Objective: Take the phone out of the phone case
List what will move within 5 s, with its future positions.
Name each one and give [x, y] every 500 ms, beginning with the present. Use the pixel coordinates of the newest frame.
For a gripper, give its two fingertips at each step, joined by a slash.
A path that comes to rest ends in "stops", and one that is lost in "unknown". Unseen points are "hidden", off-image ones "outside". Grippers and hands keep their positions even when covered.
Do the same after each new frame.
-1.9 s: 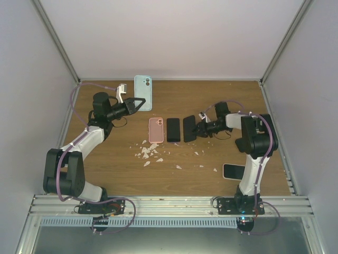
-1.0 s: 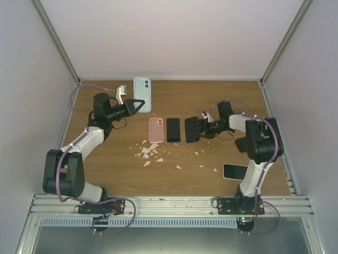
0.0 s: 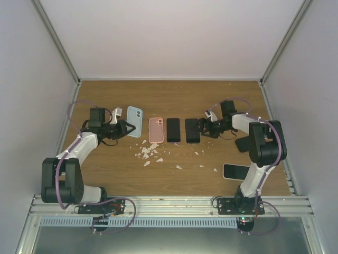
light blue phone case: [134, 122] [133, 130] [134, 133] stops
robot's left gripper: [133, 128]/[134, 128] [132, 138]/[133, 137] [133, 139]/[134, 138] [134, 138]/[136, 137] [129, 139]/[137, 134] [123, 138]/[137, 131] [121, 135]/[136, 128] [122, 135]/[136, 128] [124, 135]/[137, 128] stops
robot's right gripper: [192, 129]/[202, 134] [193, 128]/[203, 133] [193, 128]/[203, 133] [193, 128]/[203, 133] [193, 128]/[203, 133] [193, 127]/[203, 130] [195, 122]/[204, 121] [209, 139]/[217, 128] [226, 171]/[228, 154] [232, 178]/[233, 160] [233, 181]/[234, 162]

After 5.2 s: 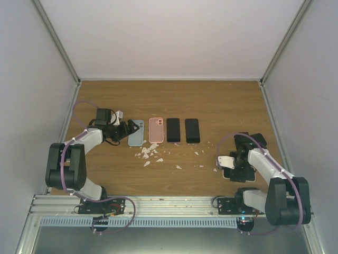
phone in pale pink case: [239, 173] [231, 161] [230, 160] [230, 161] [230, 161] [216, 147] [194, 128] [184, 121] [176, 114] [173, 114] [171, 113]
robot's left gripper: [125, 134]/[138, 127] [125, 135]/[138, 128] [125, 135]/[138, 128] [125, 135]/[138, 128] [125, 135]/[138, 128] [127, 130]/[139, 124] [141, 122]/[150, 119] [156, 111]/[164, 112] [161, 110]/[167, 111] [163, 110]/[164, 109] [158, 110]/[159, 110]
robot's right gripper: [233, 181]/[233, 162] [223, 166]/[227, 152] [222, 167]/[228, 151] [225, 168]/[230, 153] [225, 166]/[230, 153] [212, 153]/[217, 139] [189, 133]/[195, 119] [175, 122]/[181, 108] [169, 119]/[176, 105] [167, 119]/[175, 105] [162, 116]/[173, 99]

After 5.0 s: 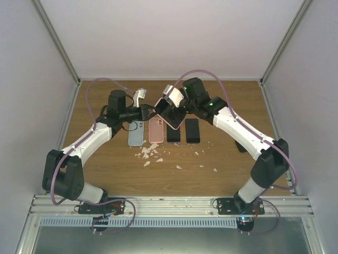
phone in pale pink case: [171, 113] [172, 130] [173, 147] [175, 158] [175, 158] [173, 155] [174, 150] [176, 146] [178, 135] [182, 116] [184, 110]
robot's left gripper: [158, 110]/[159, 110] [158, 120]/[158, 120] [163, 130]/[163, 131] [169, 147]/[169, 147] [170, 148]/[169, 149] [168, 145]/[168, 146] [170, 140]/[169, 142] [172, 138]/[171, 140] [173, 129]/[173, 137] [162, 104]/[164, 113] [160, 110]/[160, 120]
robot's right gripper: [162, 115]/[173, 98] [177, 70]/[191, 57] [197, 41]/[201, 43] [201, 40]/[200, 44] [198, 78]/[203, 70] [197, 129]/[199, 117] [182, 150]/[182, 136] [178, 147]/[178, 141] [177, 143]/[177, 141] [184, 115]/[184, 114] [186, 109]/[186, 108]

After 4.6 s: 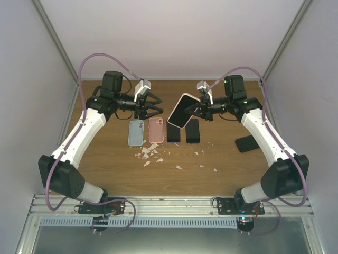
robot's left gripper: [162, 102]/[163, 111] [159, 114]/[160, 124] [161, 119]/[163, 127] [164, 114]/[166, 121] [161, 114]/[162, 117] [161, 114]/[162, 118] [163, 117]/[164, 121] [165, 119]/[165, 123] [165, 118]/[165, 120] stops

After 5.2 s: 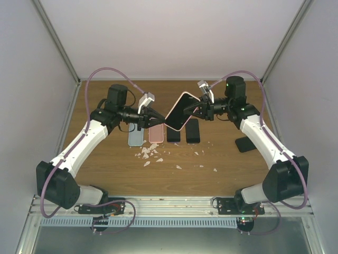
robot's left gripper: [164, 119]/[164, 120] [164, 118]/[164, 119] [163, 118]/[164, 119] [160, 121]/[160, 121] [159, 123]/[159, 126] [162, 124]/[161, 129] [163, 122]/[162, 127] [163, 121]/[162, 127] [163, 120]/[162, 126] [163, 119]/[163, 126] [161, 116]/[162, 121]

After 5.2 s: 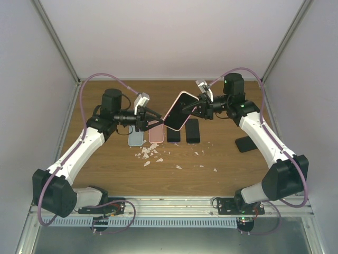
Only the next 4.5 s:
phone in pale pink case: [181, 111] [179, 114] [177, 119] [178, 118] [178, 117] [178, 117] [178, 116] [177, 117] stops
robot's left gripper: [160, 116]/[162, 121] [158, 117]/[160, 121] [155, 117]/[158, 122] [155, 118]/[155, 129] [159, 120]/[160, 132] [158, 119]/[161, 130] [158, 119]/[161, 128] stops
robot's right gripper: [182, 111]/[182, 109] [181, 113]/[180, 112] [180, 119]/[179, 118] [180, 117]/[179, 115] [180, 117]/[179, 116] [180, 116]/[179, 115] [180, 116]/[179, 115] [178, 116]/[178, 115] [177, 117]/[176, 116] [175, 118]/[175, 116]

